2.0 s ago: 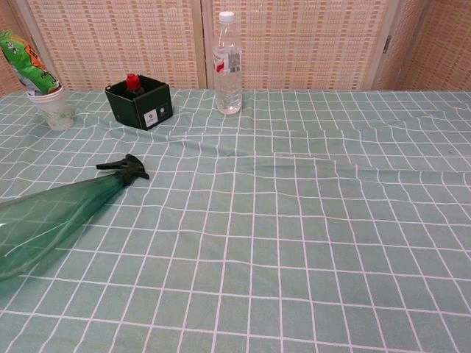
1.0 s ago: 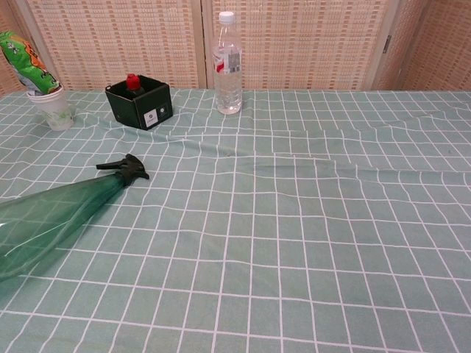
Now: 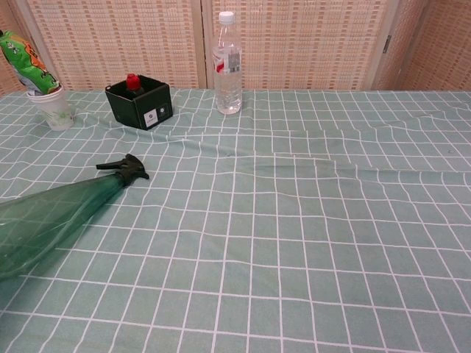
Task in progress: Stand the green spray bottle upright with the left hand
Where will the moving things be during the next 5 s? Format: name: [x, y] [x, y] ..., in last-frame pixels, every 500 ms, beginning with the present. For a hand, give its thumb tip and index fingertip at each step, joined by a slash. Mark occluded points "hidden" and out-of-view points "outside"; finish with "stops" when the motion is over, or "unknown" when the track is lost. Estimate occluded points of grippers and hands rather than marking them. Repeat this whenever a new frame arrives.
green spray bottle: [46, 219] [46, 219] [46, 219] [46, 219] [46, 219] [46, 219] [46, 219] [46, 219] [46, 219] [46, 219] [34, 209]
left robot hand: outside [55, 136]/[61, 60] [68, 143]/[80, 69] [71, 162]/[87, 92] [79, 188]/[94, 120] [96, 189]/[110, 124] [98, 196]/[99, 138] [103, 197]/[93, 149] [102, 199]/[85, 157] [102, 199]/[85, 166] [90, 190]/[75, 162]

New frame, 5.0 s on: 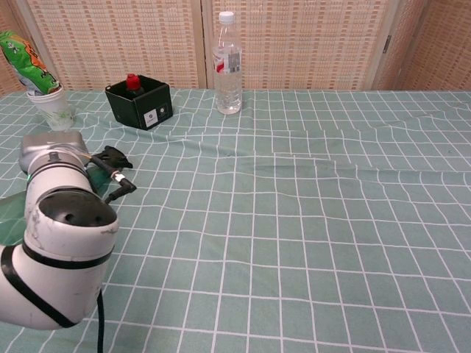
green spray bottle: [34, 209] [65, 148] [69, 111] [71, 82] [72, 82] [75, 96] [77, 103] [77, 105] stops
left robot hand: [90, 190]/[75, 162] [97, 123]/[79, 71] [66, 68]/[36, 22] [53, 28]/[19, 2] [60, 41]/[27, 2] [72, 70]/[36, 10] [76, 80]/[39, 18] [75, 82]/[37, 21] [72, 84]/[33, 22] [68, 89]/[27, 23] [63, 94]/[25, 27]

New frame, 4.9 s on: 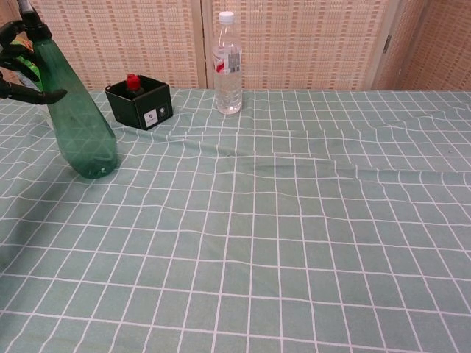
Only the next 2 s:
left robot hand: [66, 92]/[27, 24] [51, 102]/[21, 37] outside outside outside

